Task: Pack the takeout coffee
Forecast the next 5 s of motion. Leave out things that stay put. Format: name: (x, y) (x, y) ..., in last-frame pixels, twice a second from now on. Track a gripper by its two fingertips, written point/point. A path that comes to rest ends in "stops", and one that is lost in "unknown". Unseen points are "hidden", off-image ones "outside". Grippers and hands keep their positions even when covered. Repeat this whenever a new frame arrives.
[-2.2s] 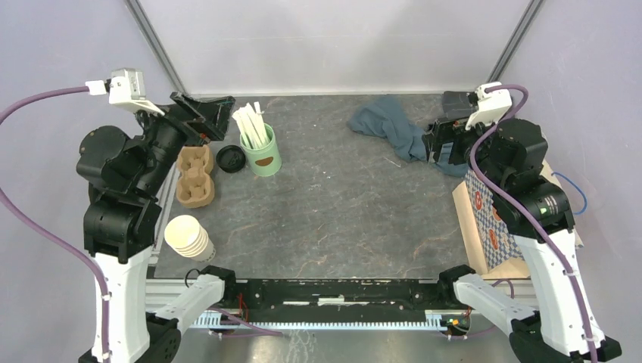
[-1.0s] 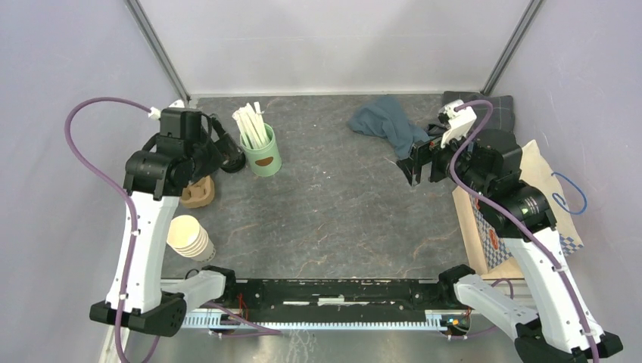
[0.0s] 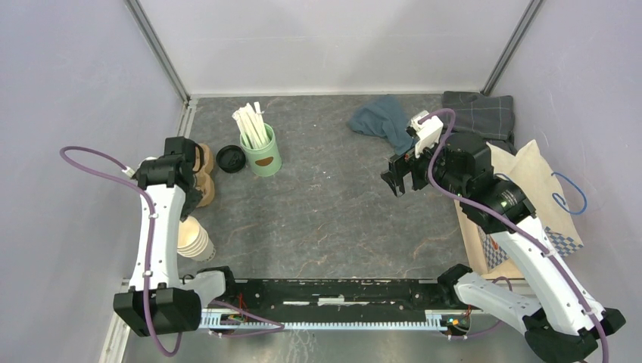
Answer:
white paper cup: (189, 235) (189, 235) (187, 234) (182, 227) (177, 217) (176, 202) (213, 170) (275, 181) hidden hidden (342, 195)
robot's left gripper: (183, 218)/(189, 211) (184, 219)/(188, 214) (184, 219)/(184, 219) (172, 206)/(172, 206) (165, 194)/(165, 194) (165, 191)/(165, 191) (201, 153)/(201, 153) (292, 173)/(292, 173) (342, 186)/(342, 186) (354, 189)/(354, 189) (353, 191)/(357, 193)
robot's right gripper: (382, 174)/(408, 154) (382, 173)/(408, 154) (382, 173)/(408, 154) (380, 174)/(407, 154) (379, 174)/(405, 154) (378, 174)/(404, 154) (376, 175)/(402, 155) (384, 171)/(412, 153) (412, 164)/(445, 150) stops

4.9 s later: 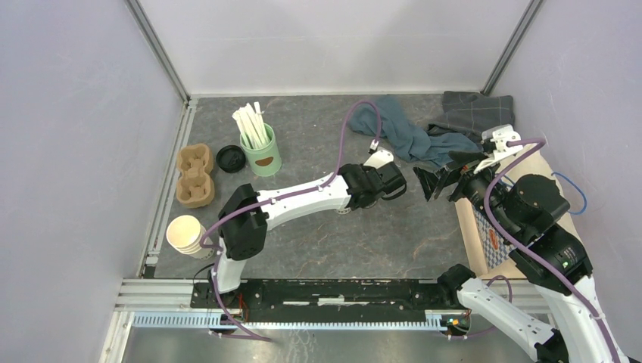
robot's left gripper: (353, 192)/(356, 193) (297, 160)/(325, 165) (209, 153)/(223, 141) (217, 165)/(221, 158) (217, 167)/(220, 163) stops
robot's right gripper: (414, 163)/(447, 150) (412, 166)/(445, 153) (400, 164)/(432, 151) (388, 164)/(418, 150) stops

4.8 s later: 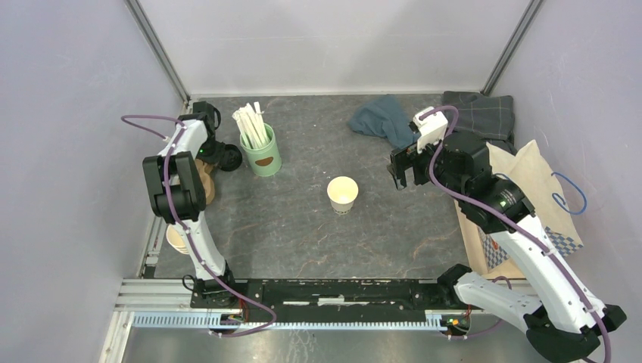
black cup lid: (228, 156) (228, 156) (207, 122) (296, 123) (339, 112) (342, 105) stops
robot's left gripper: (219, 166)/(219, 166) (214, 158)/(214, 158) (192, 129)/(192, 129) (278, 117)/(278, 117) (328, 118)/(328, 118) (333, 117)/(333, 117) (335, 118)/(335, 118) stops
robot's right gripper: (389, 165)/(419, 148) (391, 166)/(421, 149) (389, 169)/(419, 151) (364, 175)/(386, 156) (358, 150)/(372, 134) (356, 121)/(361, 112) (350, 111)/(354, 103) (351, 108)/(353, 100) (344, 114)/(348, 107) stops

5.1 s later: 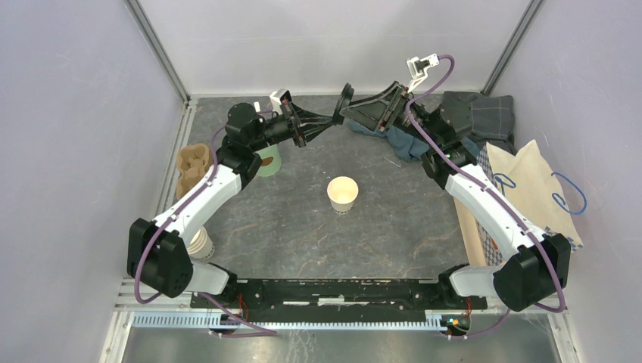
black cup lid: (343, 103) (343, 103) (344, 109) (344, 131) (345, 161) (345, 187) stops
robot's left gripper: (337, 120)/(337, 120) (337, 121)/(337, 121) (338, 128)/(336, 117) (288, 152)/(295, 130) (263, 158)/(284, 145) (261, 162)/(284, 151) (260, 163)/(283, 153) (261, 164)/(283, 155) (263, 166)/(286, 157) (311, 190)/(324, 181) (326, 190)/(334, 183)
robot's right gripper: (342, 109)/(348, 104) (343, 108)/(348, 104) (342, 110)/(347, 105) (347, 150)/(368, 143) (335, 186)/(355, 171) (336, 193)/(356, 176) (334, 195)/(354, 179) (333, 196)/(353, 180) (327, 191)/(350, 173) (368, 198)/(385, 194) (362, 189)/(372, 191)

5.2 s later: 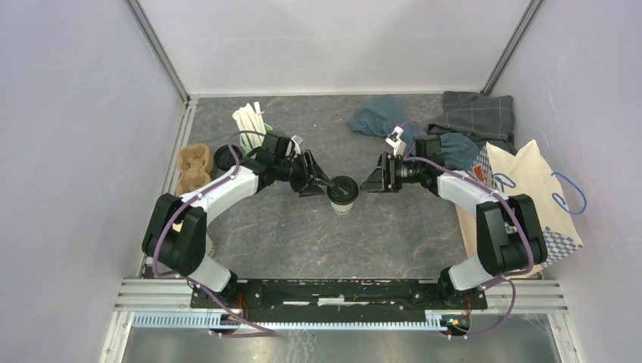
robot's right gripper: (359, 188)/(368, 190) (355, 186)/(361, 188) (355, 189)/(360, 190) (355, 187)/(362, 189) (352, 182)/(362, 184) (345, 180)/(352, 182) (347, 183)/(353, 187) (349, 176)/(358, 179) (353, 189)/(359, 191) stops

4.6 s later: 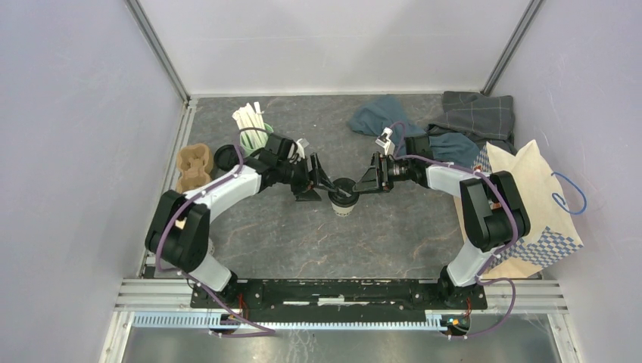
robot's left gripper: (322, 198)/(335, 190) (322, 191)/(326, 188) (324, 195)/(329, 192) (324, 196)/(330, 192) (325, 195)/(330, 192) (328, 197)/(331, 195) (327, 196)/(332, 193) (325, 182)/(339, 174) (336, 185)/(343, 182) (338, 180)/(348, 177) (320, 177)/(340, 172)

